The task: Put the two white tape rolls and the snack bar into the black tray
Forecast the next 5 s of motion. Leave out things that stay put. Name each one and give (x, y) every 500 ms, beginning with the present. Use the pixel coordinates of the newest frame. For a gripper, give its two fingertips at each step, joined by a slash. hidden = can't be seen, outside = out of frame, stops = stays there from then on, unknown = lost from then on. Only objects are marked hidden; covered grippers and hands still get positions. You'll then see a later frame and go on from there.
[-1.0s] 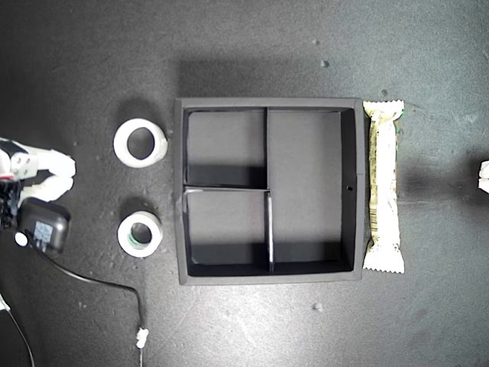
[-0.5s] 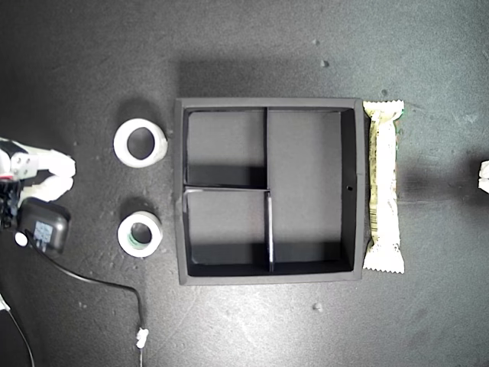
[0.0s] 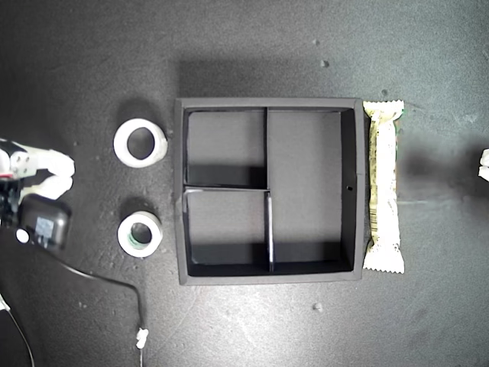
large white tape roll: (141, 143) (141, 143) (141, 143) (141, 143) (139, 141) (129, 133) (134, 127) (176, 132) (221, 137) (245, 144) (239, 145)
yellow-green wrapped snack bar: (384, 187) (384, 187) (384, 187) (384, 187) (384, 187) (384, 187) (384, 186) (399, 203) (387, 233) (335, 235) (328, 221)
robot's left gripper: (59, 178)/(59, 178) (69, 189)/(69, 189) (122, 204)/(125, 188) (115, 183)/(123, 157) (131, 173)/(141, 150) (120, 152)/(121, 146) (124, 142)/(124, 140) (192, 167)/(194, 165) (204, 161)/(206, 159) (218, 165)/(219, 163) (178, 170)/(192, 143)
robot's right gripper: (480, 171)/(481, 170) (456, 151)/(456, 150) (454, 131)/(454, 130) (481, 114)/(481, 114) (459, 182)/(459, 182) (414, 219)/(411, 216) (398, 197)/(380, 185) (396, 199)/(391, 196) (385, 264)/(382, 263) (323, 240)/(319, 238) (353, 212)/(325, 199)

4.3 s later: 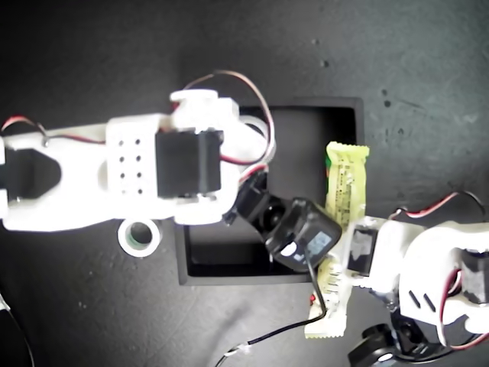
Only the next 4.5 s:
large white tape roll: (248, 143) (241, 145) (235, 146) (228, 148) stops
small white tape roll: (140, 234) (140, 234) (140, 234) (140, 234) (132, 227) (170, 230) (220, 235) (227, 239) (224, 243) (221, 247)
yellow-green wrapped snack bar: (338, 240) (331, 226) (323, 213) (316, 199) stops
robot's left gripper: (229, 166)/(230, 164) (201, 167)/(212, 146) (121, 231)/(133, 203) (136, 272)/(145, 251) (129, 259)/(136, 240) (128, 246)/(129, 243) (220, 258)/(221, 256) (194, 274)/(210, 246) (56, 205)/(57, 201) (63, 192)/(64, 192)
robot's right gripper: (331, 251)/(328, 250) (331, 229)/(306, 219) (402, 160)/(380, 141) outside outside outside (464, 185)/(464, 185) (459, 188)/(459, 187) (470, 171)/(470, 170) (481, 175)/(481, 175)

